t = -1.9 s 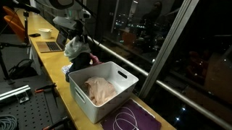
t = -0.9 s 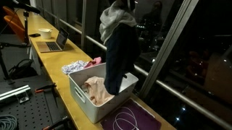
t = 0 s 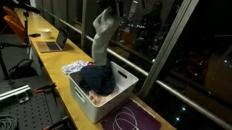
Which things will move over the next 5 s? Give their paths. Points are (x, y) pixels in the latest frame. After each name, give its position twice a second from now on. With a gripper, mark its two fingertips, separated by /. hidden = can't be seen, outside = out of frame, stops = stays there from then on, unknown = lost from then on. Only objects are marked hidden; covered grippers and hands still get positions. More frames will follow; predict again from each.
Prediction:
grey knit cloth: (103, 35) (101, 39) (101, 71) (100, 80) stops
gripper: (112, 22)/(112, 22) (109, 27)/(109, 27) (110, 33)/(104, 31) (104, 33)/(93, 30) (84, 39)/(73, 36) (81, 49)/(71, 47) (87, 58)/(77, 57) (91, 62)/(81, 62) (98, 62)/(88, 62) (98, 67)/(89, 67) (97, 69)/(87, 69)

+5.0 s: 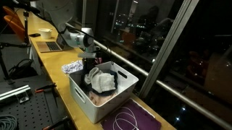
pink cloth: (93, 64) (87, 65) (82, 66) (80, 68) (78, 69) (79, 68) (83, 62) (96, 46) (109, 31) (125, 21) (134, 14)
purple and white patterned garment: (74, 68) (72, 68) (70, 67) (70, 67) (70, 66) (70, 66) (74, 64) (85, 58) (96, 51) (107, 44) (115, 44)
gripper: (97, 69)/(87, 69) (92, 67)/(83, 66) (86, 67)/(76, 66) (85, 69)/(76, 67) (83, 70)/(80, 70) (82, 68)/(81, 68) (86, 57)/(85, 57) (97, 41)/(95, 41) (114, 19)/(113, 19) (133, 3)/(131, 4) outside

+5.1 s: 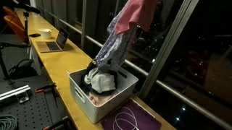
pink cloth: (136, 13) (149, 6) (153, 1) hidden hidden hidden hidden hidden hidden (101, 44) (102, 64)
purple and white patterned garment: (117, 45) (136, 50) (137, 40) (141, 34) (142, 30) (132, 30) (123, 32) (116, 46) (108, 60) (103, 69) (102, 71)
gripper: outside outside outside outside outside outside outside outside (118, 9)/(116, 9) (107, 27)/(105, 27) (110, 37)/(108, 37)

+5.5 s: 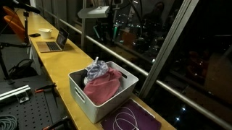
gripper: (113, 45)/(106, 45) (114, 40)/(101, 39) (98, 38)/(86, 38) (90, 50)/(79, 50) (94, 55)/(82, 57) (93, 64)/(82, 66) (92, 70)/(81, 71) (93, 75)/(82, 76) (90, 76)/(85, 77) (88, 71)/(87, 71) (90, 59)/(90, 59)

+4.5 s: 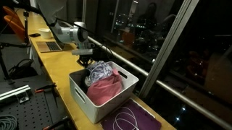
purple and white patterned garment: (100, 73) (100, 72) (100, 72) (100, 73) (100, 75) (100, 77) (101, 78) (102, 76) (102, 74) stops
brown plush animal: hidden hidden (97, 52) (104, 52) (103, 60) (101, 67) (102, 69) (100, 75) (95, 80) stops
gripper: (87, 71)/(87, 71) (91, 58)/(90, 58) (100, 40)/(99, 40) (108, 37)/(107, 37) (103, 48)/(102, 48) (98, 64)/(97, 64) (103, 70)/(95, 68) (111, 61)/(99, 60) (116, 48)/(104, 47) (109, 45)/(98, 45) (108, 45)/(98, 46)

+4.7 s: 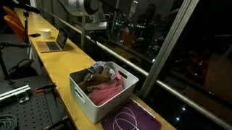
red plush toy with green leaves: hidden hidden hidden hidden hidden hidden hidden hidden hidden (105, 61) (110, 55)
gripper: (108, 44)/(97, 45) (109, 46)/(99, 47) (106, 50)/(96, 50) (107, 55)/(97, 54) (108, 58)/(99, 57) (109, 63)/(100, 61) (109, 67)/(101, 65) (108, 70)/(100, 67) (106, 68)/(103, 67) (108, 62)/(106, 62) (115, 54)/(113, 53)

